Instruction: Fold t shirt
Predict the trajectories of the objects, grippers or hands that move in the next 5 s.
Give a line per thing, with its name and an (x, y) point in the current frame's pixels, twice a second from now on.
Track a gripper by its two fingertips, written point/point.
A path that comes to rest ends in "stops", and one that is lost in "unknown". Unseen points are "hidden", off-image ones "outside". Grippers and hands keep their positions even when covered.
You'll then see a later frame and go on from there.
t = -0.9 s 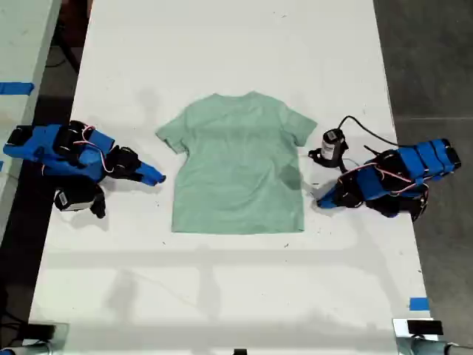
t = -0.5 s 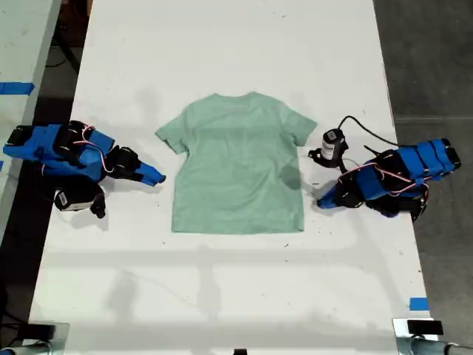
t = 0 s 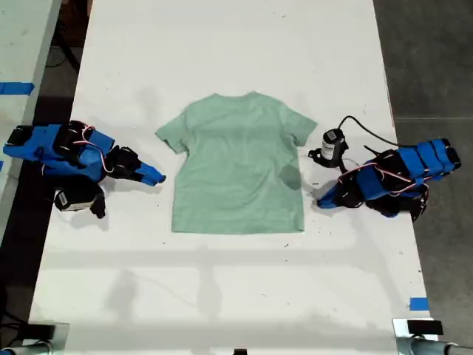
robot's left gripper: (157, 185)/(161, 184) (157, 185)/(161, 184) (159, 180)/(165, 177) (160, 174)/(161, 173) (160, 173)/(160, 173) (160, 174)/(160, 174) (159, 177)/(159, 177) stops
robot's right gripper: (321, 203)/(321, 204) (322, 204)/(322, 205) (323, 205)/(322, 205) (315, 194)/(314, 195) (328, 140)/(311, 138) (318, 128)/(301, 126) (316, 126)/(308, 125) (284, 105)/(282, 105) (242, 141)/(235, 144) (309, 105)/(293, 101) (318, 188)/(315, 189)

